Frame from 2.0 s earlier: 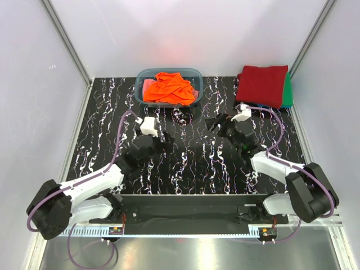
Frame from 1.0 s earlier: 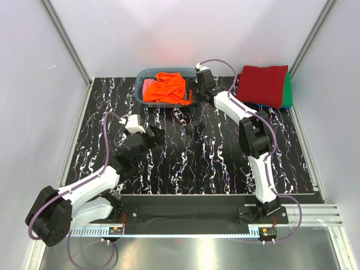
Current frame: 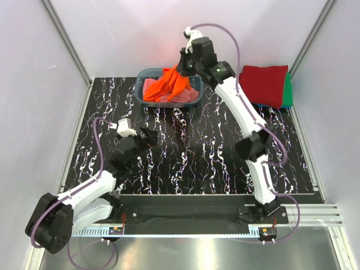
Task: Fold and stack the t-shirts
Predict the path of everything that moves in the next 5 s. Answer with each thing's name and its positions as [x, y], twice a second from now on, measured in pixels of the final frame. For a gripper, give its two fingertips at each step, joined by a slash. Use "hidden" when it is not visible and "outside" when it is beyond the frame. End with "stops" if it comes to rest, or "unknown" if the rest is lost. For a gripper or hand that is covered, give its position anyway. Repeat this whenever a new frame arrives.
orange t-shirt: [168, 85] [177, 116] [182, 141] [182, 141] [182, 143] [182, 146] [182, 149] stops
translucent blue plastic bin: [169, 88] [169, 88] [169, 88] [169, 88] [182, 101] [197, 117] [213, 134] [212, 130] [213, 130] [213, 130] [210, 132]
pink t-shirt: [169, 91] [169, 91] [169, 91] [169, 91] [181, 104] [195, 120] [209, 135] [208, 132] [208, 132] [208, 132] [205, 134]
robot's left gripper: [141, 135]/[157, 131] [134, 140]/[148, 135] [139, 141]/[153, 136] [152, 133]/[168, 131] [152, 135]/[168, 132] [152, 135]/[168, 132] stops
robot's right gripper: [177, 69]/[177, 69] [176, 80]/[176, 80] [196, 94]/[214, 94] [197, 84]/[211, 86] [197, 92]/[200, 92] [212, 103]/[212, 103] [239, 148]/[244, 152] [229, 133]/[245, 141] [224, 116]/[243, 117] [220, 112]/[236, 107] [219, 117]/[228, 115]

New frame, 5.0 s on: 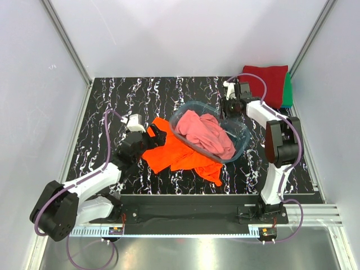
orange t-shirt: [180, 151] [179, 150] [179, 150] [179, 150] [179, 150] [179, 150] [179, 150] [179, 150] [178, 148] [177, 144] [175, 140]
translucent blue plastic bin: [210, 132] [218, 128] [231, 133] [237, 134] [269, 141] [303, 149] stops
pink t-shirt: [205, 134] [216, 128] [229, 134] [234, 135] [263, 143] [295, 151] stops
robot's left gripper: [149, 135]/[165, 132] [149, 135]/[165, 132] [149, 135]/[165, 132] [149, 134]/[164, 131] [148, 134]/[164, 131] [148, 134]/[163, 130] [144, 165]/[158, 157] [153, 163]/[157, 161] [145, 157]/[145, 157] [117, 123]/[117, 123] [92, 118]/[92, 118]
robot's right gripper: [221, 118]/[228, 116] [246, 130]/[248, 130] [248, 132]/[267, 134] [182, 112]/[198, 113] [217, 140]/[233, 145] [215, 136]/[232, 141] [202, 155]/[219, 159] [205, 164]/[221, 169] [206, 168]/[207, 169] [225, 136]/[225, 136] [241, 120]/[241, 120]

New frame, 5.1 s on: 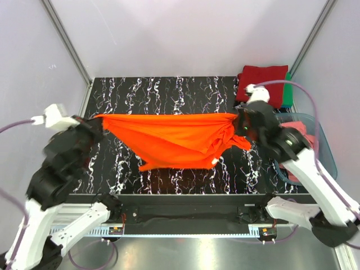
orange t-shirt: [175, 138] [170, 141] [163, 142] [169, 139] [175, 137] [181, 134] [181, 134] [181, 135] [183, 138] [185, 141] [186, 141]
robot's left gripper: [101, 117]/[101, 117] [101, 143]/[101, 143] [105, 132]/[105, 132] [106, 133]/[106, 133] [97, 120]/[97, 120] [115, 154]/[116, 150] [112, 154]/[116, 146] [111, 157]/[115, 149] [107, 157]/[111, 150] [113, 156]/[117, 149] [114, 156]/[118, 151]
robot's right gripper: [234, 122]/[234, 122] [200, 101]/[217, 101] [210, 154]/[226, 157] [203, 158]/[203, 158] [220, 108]/[220, 108] [215, 140]/[232, 143] [200, 149]/[214, 151] [194, 141]/[201, 142] [201, 146]/[201, 146] [205, 154]/[212, 154] [207, 158]/[213, 158]

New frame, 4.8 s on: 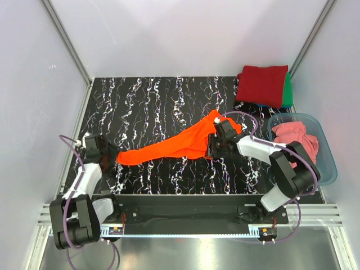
orange t-shirt: [186, 141] [186, 141] [187, 142] [179, 136] [184, 151] [182, 163] [186, 159] stops
robot's left gripper: [116, 155]/[120, 149] [115, 155]/[117, 152] [116, 153]/[116, 153] [94, 120]/[94, 120] [47, 121]/[47, 121] [85, 88]/[85, 88] [108, 118]/[119, 107] [120, 140]/[131, 130] [124, 143]/[133, 134] [124, 140]/[133, 131] [125, 139]/[134, 131]
robot's right gripper: [206, 156]/[212, 156] [208, 158]/[211, 158] [212, 160]/[212, 160] [234, 124]/[234, 124] [306, 125]/[306, 125] [258, 73]/[258, 73] [213, 87]/[230, 85] [209, 100]/[225, 102] [201, 111]/[214, 114] [198, 107]/[210, 111] [196, 111]/[204, 113]

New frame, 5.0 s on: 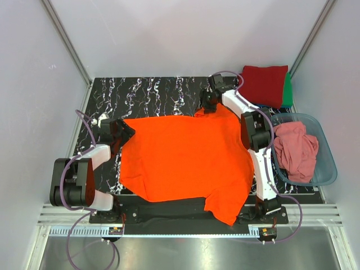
orange t-shirt: [186, 159] [186, 159] [186, 159] [186, 158] [187, 154] [189, 140] stops
robot's left gripper: [125, 139]/[134, 130] [125, 139]/[133, 130] [125, 137]/[134, 129] [131, 127]/[140, 119] [133, 122]/[142, 114] [134, 101]/[143, 94] [134, 118]/[146, 113] [145, 161]/[155, 159] [143, 166]/[152, 164] [145, 165]/[145, 165] [137, 166]/[137, 166]
robot's right gripper: [196, 111]/[203, 113] [189, 93]/[196, 94] [204, 105]/[217, 107] [210, 116]/[224, 118] [210, 109]/[222, 113] [207, 94]/[218, 98] [208, 102]/[221, 107] [214, 140]/[226, 147] [214, 137]/[226, 143] [217, 142]/[229, 148] [226, 154]/[241, 163]

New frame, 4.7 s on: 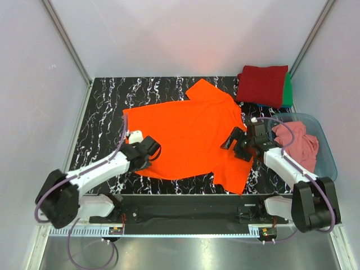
orange t-shirt: [188, 139] [188, 137] [186, 136] [186, 136] [186, 135] [185, 130] [185, 125] [185, 123] [185, 123] [184, 121] [183, 127]
robot's left gripper: [141, 165]/[141, 165] [134, 166]/[134, 166] [124, 161]/[124, 161] [124, 160]/[124, 160] [128, 160]/[128, 160] [129, 148]/[129, 148] [122, 135]/[125, 133] [115, 156]/[128, 146] [119, 158]/[130, 148] [126, 150]/[126, 150] [113, 145]/[113, 145]
robot's right gripper: [221, 147]/[234, 155] [224, 168]/[239, 177] [222, 183]/[238, 191] [221, 190]/[226, 192] [222, 181]/[222, 181] [226, 143]/[226, 143] [221, 112]/[228, 115] [230, 131]/[246, 138] [234, 143]/[245, 150] [240, 142]/[240, 142] [244, 140]/[244, 140]

